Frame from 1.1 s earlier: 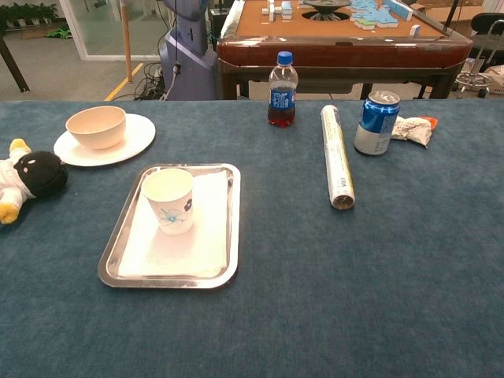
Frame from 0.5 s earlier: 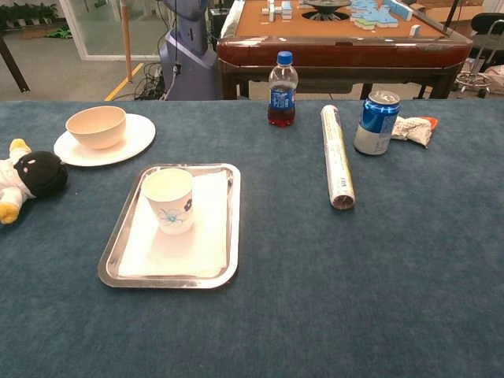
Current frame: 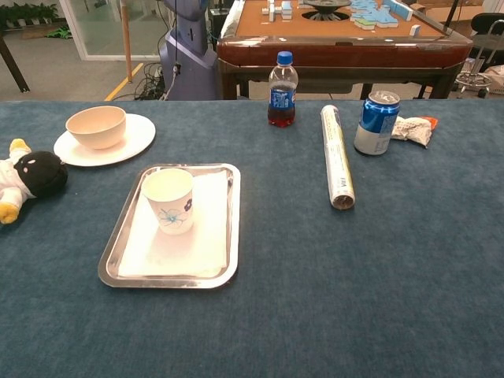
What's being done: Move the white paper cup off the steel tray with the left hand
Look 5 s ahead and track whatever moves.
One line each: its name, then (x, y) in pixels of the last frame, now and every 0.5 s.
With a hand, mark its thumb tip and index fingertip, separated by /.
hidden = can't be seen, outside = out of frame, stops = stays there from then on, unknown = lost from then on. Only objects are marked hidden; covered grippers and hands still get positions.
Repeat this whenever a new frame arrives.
white paper cup with flower print: (169, 200) (169, 200) (169, 200) (169, 200) (169, 200) (169, 200) (161, 203) (132, 197) (103, 181) (74, 180) (82, 196)
left robot hand: outside (0, 222)/(9, 164) (58, 216)/(101, 168) (110, 206)/(147, 167) (137, 214)/(167, 182) (140, 220)/(161, 197) (141, 222)/(147, 207) (134, 217)/(130, 204) (112, 201)/(107, 188) (84, 199)/(80, 187) (78, 208)/(86, 190)

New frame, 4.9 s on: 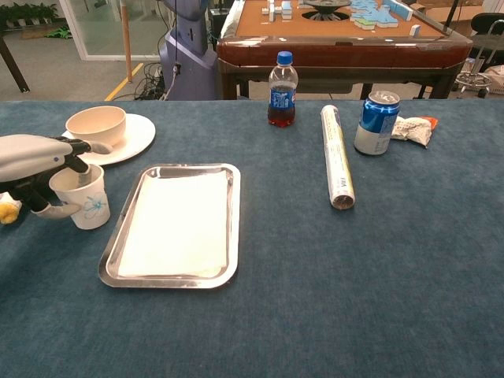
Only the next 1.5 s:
left robot hand: (80, 207)/(83, 191) (73, 211)/(94, 183) (0, 177)/(38, 138) outside

